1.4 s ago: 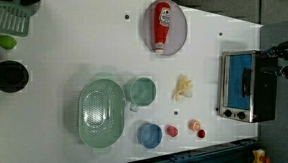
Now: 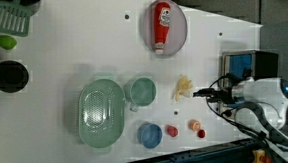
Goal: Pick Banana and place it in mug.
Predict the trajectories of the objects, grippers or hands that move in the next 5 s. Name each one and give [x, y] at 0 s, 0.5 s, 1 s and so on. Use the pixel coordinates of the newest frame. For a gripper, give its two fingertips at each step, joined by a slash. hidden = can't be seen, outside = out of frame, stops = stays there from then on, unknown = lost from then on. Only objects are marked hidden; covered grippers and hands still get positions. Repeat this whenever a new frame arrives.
peeled yellow toy banana: [184, 88] [184, 88] [184, 89] [188, 88] [218, 87] [248, 84] [223, 97] [180, 97] [157, 97] [152, 97] [145, 93]
black robot gripper: [193, 95]/[207, 100] [184, 87]/[197, 90] [179, 90]/[185, 91] [182, 89]/[186, 90] [210, 88]/[215, 89] [239, 85]/[243, 86] [215, 97]/[219, 98] [173, 97]/[178, 99] [150, 96]/[156, 98] [145, 93]/[153, 98] [150, 88]/[163, 98]

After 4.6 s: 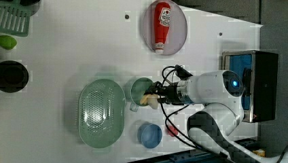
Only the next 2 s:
peeled yellow toy banana: [151, 97] [144, 92] [141, 90] stops
black robot gripper: [145, 93]/[153, 98] [150, 88]/[164, 98] [187, 77]/[202, 93] [256, 72]/[266, 95] [280, 76]/[287, 97]

